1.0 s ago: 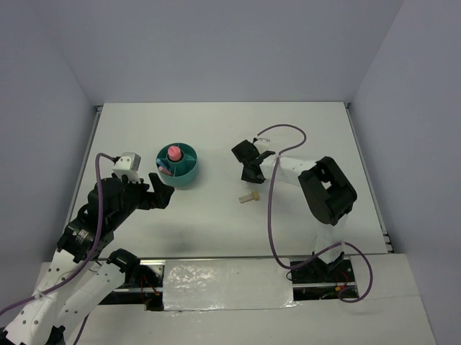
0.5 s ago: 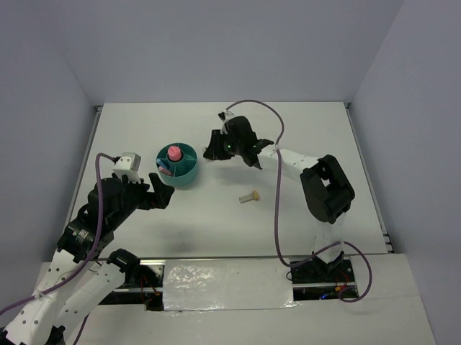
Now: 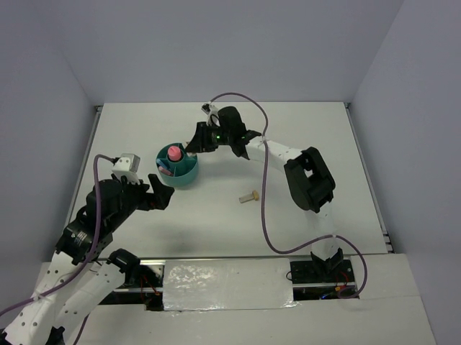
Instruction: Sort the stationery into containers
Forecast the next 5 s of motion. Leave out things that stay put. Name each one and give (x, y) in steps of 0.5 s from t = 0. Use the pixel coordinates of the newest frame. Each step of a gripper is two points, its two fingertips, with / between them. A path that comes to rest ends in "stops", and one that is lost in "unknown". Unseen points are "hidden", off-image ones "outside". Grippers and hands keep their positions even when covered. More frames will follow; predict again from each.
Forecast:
small yellow eraser: (256, 195) (256, 195) (256, 195) (256, 195) (256, 195) (256, 195) (252, 193) (214, 177) (187, 166) hidden hidden
robot's left gripper: (150, 185)/(173, 188) (151, 186)/(175, 189) (152, 186)/(175, 190) (151, 186)/(175, 189) (152, 186)/(176, 189) (153, 186)/(176, 190) (154, 186)/(177, 190) (146, 186)/(170, 187) (128, 188)/(153, 184) stops
robot's right gripper: (186, 150)/(190, 149) (183, 148)/(190, 147) (185, 150)/(193, 149) (236, 165)/(246, 165) (252, 189)/(260, 188) (254, 194)/(260, 193) (256, 192)/(259, 191) (224, 177)/(226, 177) (185, 160)/(187, 162) (186, 161)/(189, 163) (182, 160)/(192, 166)

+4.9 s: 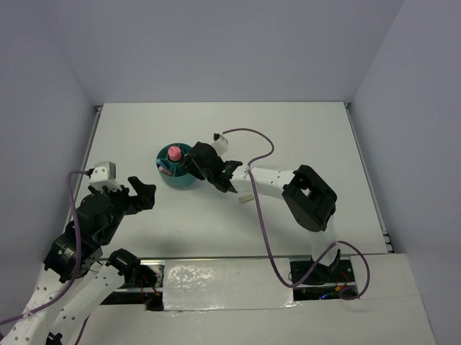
long grey eraser: (246, 198) (246, 198) (246, 198) (246, 198) (246, 198) (246, 201) (242, 200) (200, 170) (185, 164) (182, 168) hidden
robot's right gripper: (182, 160)/(191, 167) (216, 161)/(228, 172) (249, 180)/(254, 190) (252, 184)/(257, 193) (247, 192)/(251, 199) (247, 197)/(250, 203) (243, 198)/(245, 199) (200, 165)/(202, 167) (187, 160)/(188, 161) (184, 159)/(190, 165) (192, 152)/(207, 161)

